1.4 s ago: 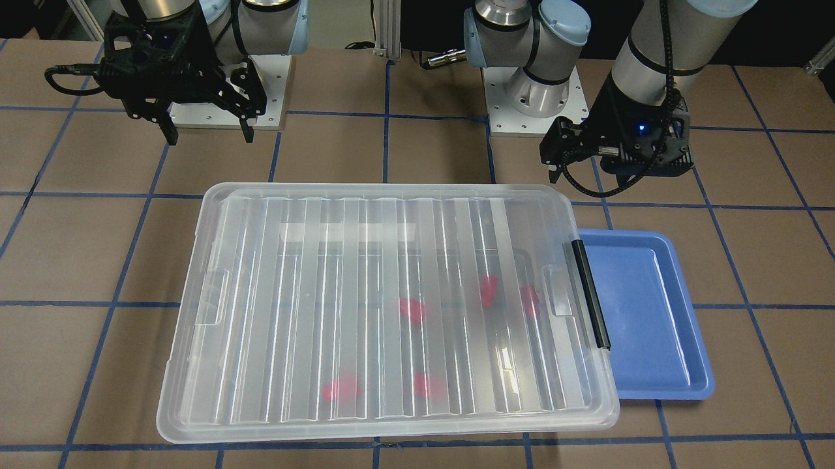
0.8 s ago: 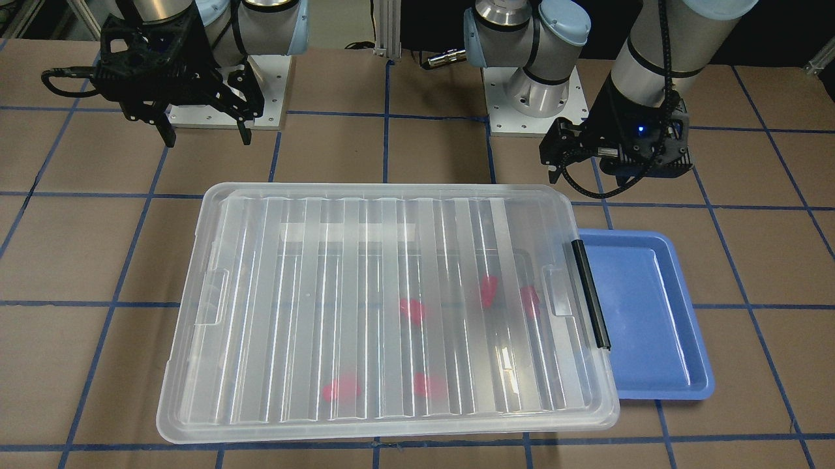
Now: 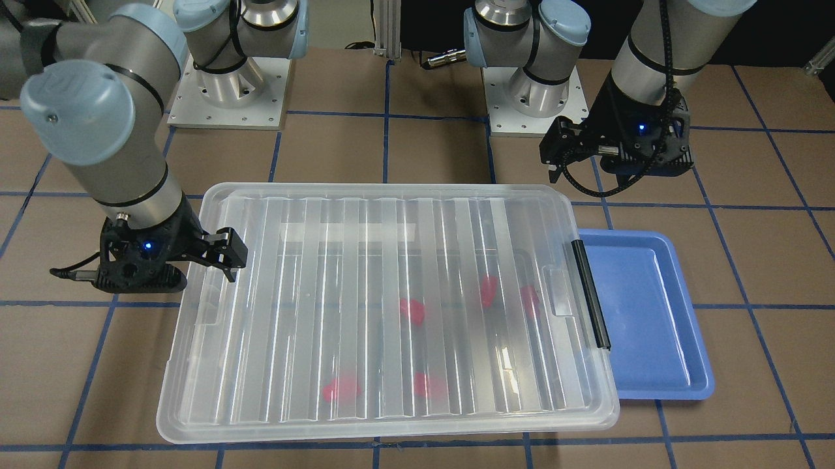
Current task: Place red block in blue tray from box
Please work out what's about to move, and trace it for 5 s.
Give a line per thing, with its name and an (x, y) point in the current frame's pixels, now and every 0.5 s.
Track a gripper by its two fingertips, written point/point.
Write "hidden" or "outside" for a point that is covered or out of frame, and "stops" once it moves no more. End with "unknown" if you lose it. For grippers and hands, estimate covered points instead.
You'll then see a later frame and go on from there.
clear ribbed plastic lid: (388, 307) (376, 307) (364, 307) (352, 307) (308, 307) (269, 306) (246, 305) (222, 304) stops
robot's left gripper: (616, 182)/(555, 179) (616, 178)/(555, 176) (618, 176)/(557, 173) (618, 176)/(557, 173) (613, 178)/(553, 175) (613, 187)/(553, 183) (600, 212)/(541, 203) (567, 243)/(512, 231) (549, 264)/(498, 249) (538, 276)/(490, 259) (526, 283)/(482, 267)
robot's right gripper: (231, 273)/(169, 274) (224, 291)/(163, 294) (202, 293)/(140, 297) (168, 296)/(105, 300) (116, 296)/(52, 298) (76, 292)/(11, 292) (45, 286)/outside (24, 282)/outside (11, 282)/outside (48, 235)/outside (160, 189)/(89, 184)

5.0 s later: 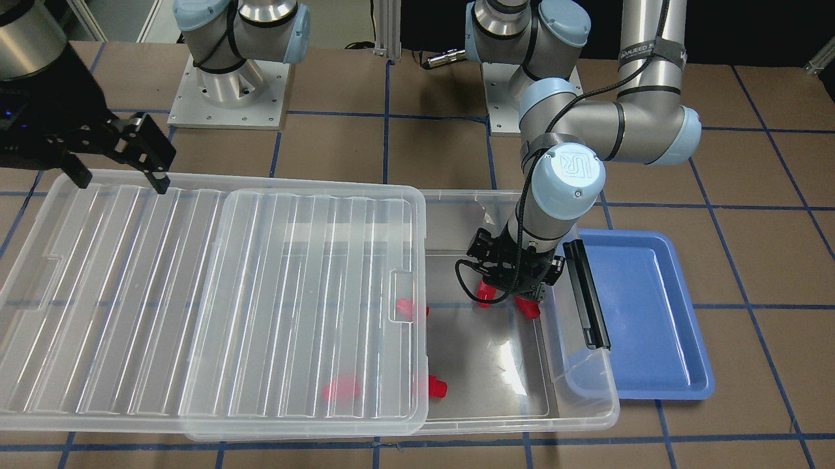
small red block: (487, 289) (487, 289) (487, 289) (487, 289) (487, 291) (499, 288) (541, 276) (583, 263) (606, 272) (625, 286) (643, 301)
robot's left gripper: (526, 283)/(482, 267) (521, 289)/(479, 274) (512, 292)/(472, 276) (507, 293)/(471, 277) (496, 290)/(479, 283) (498, 292)/(485, 286) (516, 282)/(501, 276) (575, 256)/(558, 252) (682, 250)/(666, 250) (676, 270)/(662, 269) (653, 292)/(640, 292)
robot's right gripper: (162, 189)/(91, 183) (207, 168)/(141, 161) (208, 168)/(141, 161) (207, 168)/(141, 161) (206, 170)/(140, 163) (203, 171)/(135, 165) (147, 185)/(75, 179) (36, 213)/outside outside outside (17, 278)/outside

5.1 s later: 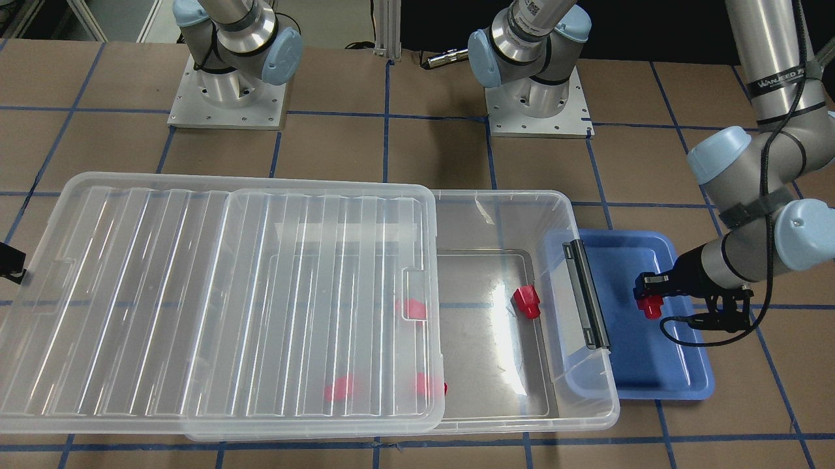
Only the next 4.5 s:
clear ribbed plastic lid: (231, 304) (268, 306) (307, 309) (356, 308) (386, 307) stops
robot's left gripper: (649, 296)/(637, 296) (642, 301)/(630, 300) (643, 302)/(631, 301) (651, 303)/(626, 302) (684, 300)/(639, 299) (720, 271)/(669, 270) (696, 234)/(637, 235) (625, 199)/(563, 194) (601, 183)/(538, 176) (609, 168)/(547, 162)
robot's right gripper: (26, 280)/outside (59, 287)/outside (100, 294)/(38, 299) (164, 298)/(103, 300) (173, 303)/(110, 304) (160, 269)/(89, 270) (202, 181)/(128, 181) (215, 142)/(144, 142) stops

